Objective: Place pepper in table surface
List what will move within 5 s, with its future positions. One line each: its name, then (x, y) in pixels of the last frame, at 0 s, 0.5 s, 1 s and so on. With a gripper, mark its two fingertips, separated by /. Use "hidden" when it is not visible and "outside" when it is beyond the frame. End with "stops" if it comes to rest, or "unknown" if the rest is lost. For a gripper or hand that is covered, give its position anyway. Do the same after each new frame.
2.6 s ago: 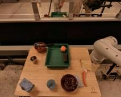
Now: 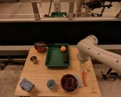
robot's right gripper: (83, 68)/(77, 55) (86, 68)/(79, 55) (89, 69)/(78, 59) (89, 73)/(78, 64) (90, 74)/(79, 65) (88, 75)/(77, 67) (87, 76)/(76, 67) (87, 76)/(76, 68) (87, 77)/(75, 69) (86, 78)/(75, 69) (86, 78)/(75, 70)

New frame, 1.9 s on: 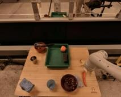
robot's right gripper: (90, 74)/(79, 65) (88, 75)/(77, 66) (87, 75)/(76, 67) (87, 76)/(76, 68) (87, 77)/(76, 69) (86, 78)/(75, 69) (86, 78)/(75, 70) (86, 79)/(75, 70) (85, 79)/(74, 71) (85, 80)/(74, 71) (88, 79)/(77, 70)

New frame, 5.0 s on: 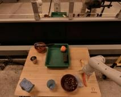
long red-orange pepper: (84, 79) (84, 79) (84, 78) (84, 78) (83, 78) (83, 78) (83, 78) (82, 78) stops
robot's right gripper: (88, 79)/(77, 70) (88, 78)/(78, 69) (85, 76)/(81, 72) (83, 74)/(82, 73) (85, 75)/(80, 71) (85, 76)/(79, 70) (85, 76)/(78, 69) (86, 77)/(77, 68) (86, 77)/(77, 69) (84, 77)/(77, 70) (85, 77)/(76, 69)

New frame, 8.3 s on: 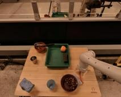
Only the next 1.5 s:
robot's right gripper: (83, 77)/(74, 69) (84, 77)/(74, 68) (84, 77)/(75, 68) (81, 75)/(77, 71)

